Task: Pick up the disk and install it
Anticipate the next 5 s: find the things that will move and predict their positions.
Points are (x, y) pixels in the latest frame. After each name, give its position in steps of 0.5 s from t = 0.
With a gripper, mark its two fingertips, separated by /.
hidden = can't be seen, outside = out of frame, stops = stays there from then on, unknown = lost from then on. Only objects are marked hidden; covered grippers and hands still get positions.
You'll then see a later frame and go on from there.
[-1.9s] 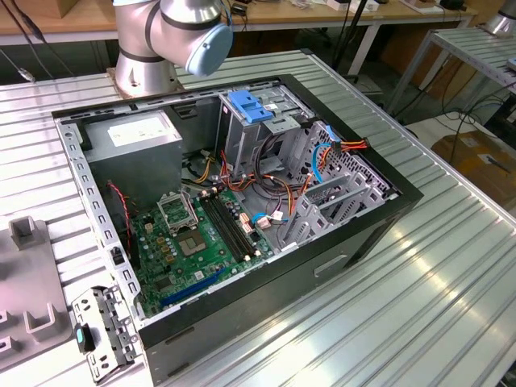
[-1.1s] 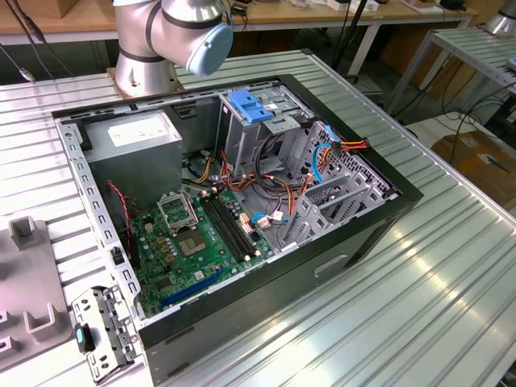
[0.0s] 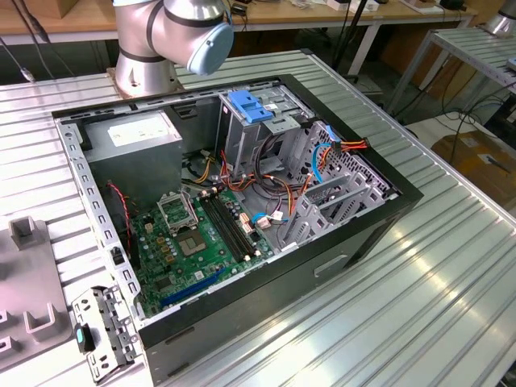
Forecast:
hard disk in blue caddy: hidden hidden hidden hidden (3, 116) (5, 106) (6, 106) (10, 102) (15, 90) (21, 78) (28, 70)

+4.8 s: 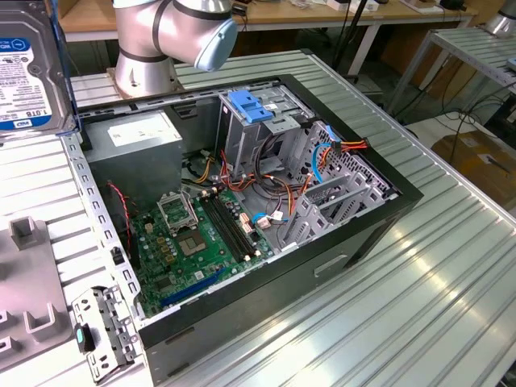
hard disk in blue caddy: (24, 71) (34, 69) (45, 68) (55, 66) (66, 64) (80, 64) (95, 63) (109, 63) (119, 64) (128, 65) (137, 66)
gripper: outside outside outside (2, 35)/(5, 50) (22, 33)/(26, 48) (39, 32)/(44, 47) (60, 31)/(65, 45) (73, 30)/(79, 44) (79, 32)/(85, 46) (85, 36)/(92, 50) (95, 38)/(102, 52)

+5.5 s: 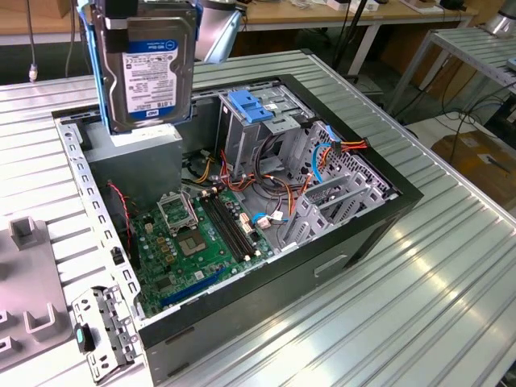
hard disk in blue caddy: (146, 68) (149, 67) (151, 67) (154, 67) (157, 69) (159, 71) (162, 74) (171, 74) (186, 72) (201, 70) (214, 69)
gripper: (111, 38)/(119, 52) (119, 37)/(127, 51) (120, 37)/(128, 51) (120, 37)/(128, 51) (121, 38)/(129, 52) (124, 42)/(132, 56) (127, 45)/(136, 60) (135, 45)/(144, 59) (152, 44)/(162, 57) (169, 42)/(179, 56) (185, 41)/(195, 54)

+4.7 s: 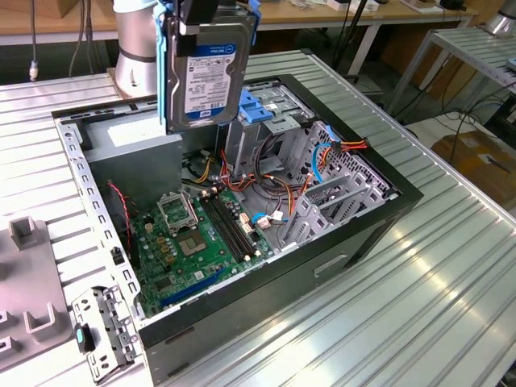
hard disk in blue caddy: (207, 69) (218, 68) (223, 71) (228, 75) (236, 85) (244, 94) (248, 98) (251, 101) (251, 102) (255, 104) (264, 108)
gripper: (175, 42)/(185, 55) (189, 41)/(199, 54) (192, 42)/(203, 55) (199, 50)/(210, 62) (207, 58)/(218, 71) (215, 67)/(227, 81) (221, 74)/(233, 89) (221, 75)/(233, 89) (221, 75)/(233, 89) (224, 78)/(237, 93) (231, 85)/(243, 100)

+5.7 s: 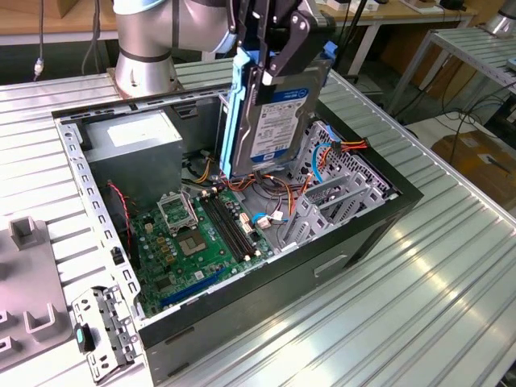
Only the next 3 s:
hard disk in blue caddy: (277, 114) (283, 112) (290, 111) (296, 112) (302, 115) (308, 118) (314, 121)
gripper: (249, 87)/(262, 102) (267, 84)/(281, 98) (267, 84)/(281, 98) (267, 84)/(281, 98) (268, 85)/(282, 100) (275, 91)/(290, 106) (290, 95)/(305, 109)

